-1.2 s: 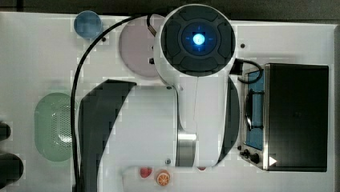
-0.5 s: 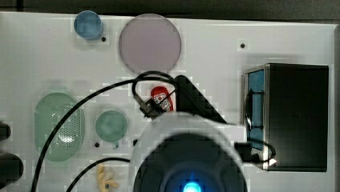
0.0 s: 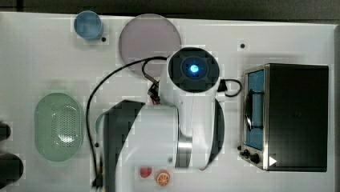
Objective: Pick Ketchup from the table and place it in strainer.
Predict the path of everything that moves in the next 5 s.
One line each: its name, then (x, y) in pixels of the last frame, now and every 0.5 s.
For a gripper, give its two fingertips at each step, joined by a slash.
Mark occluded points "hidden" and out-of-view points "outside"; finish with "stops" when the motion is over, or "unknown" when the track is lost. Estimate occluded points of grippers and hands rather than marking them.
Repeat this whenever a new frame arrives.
red ketchup bottle: (164, 106) (164, 106) (164, 106) (164, 105) (165, 104) (167, 100) (165, 88) (133, 87) (98, 94) (73, 105) (57, 116)
robot gripper: (168, 86)/(202, 86) (165, 103)/(193, 96) (159, 110)/(183, 100) (156, 110)/(177, 101) (157, 109)/(173, 102) (159, 105)/(176, 97) (156, 98)/(176, 89) (121, 95)/(144, 84) (86, 102)/(109, 91) (62, 113)/(83, 103) (47, 123)/(67, 113)

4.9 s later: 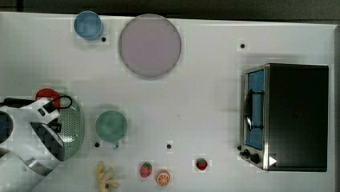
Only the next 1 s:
red ketchup bottle: (54, 114) (65, 123) (65, 126)
robot gripper: (44, 121)/(64, 111) (54, 128)/(74, 118) (40, 126)/(66, 113)

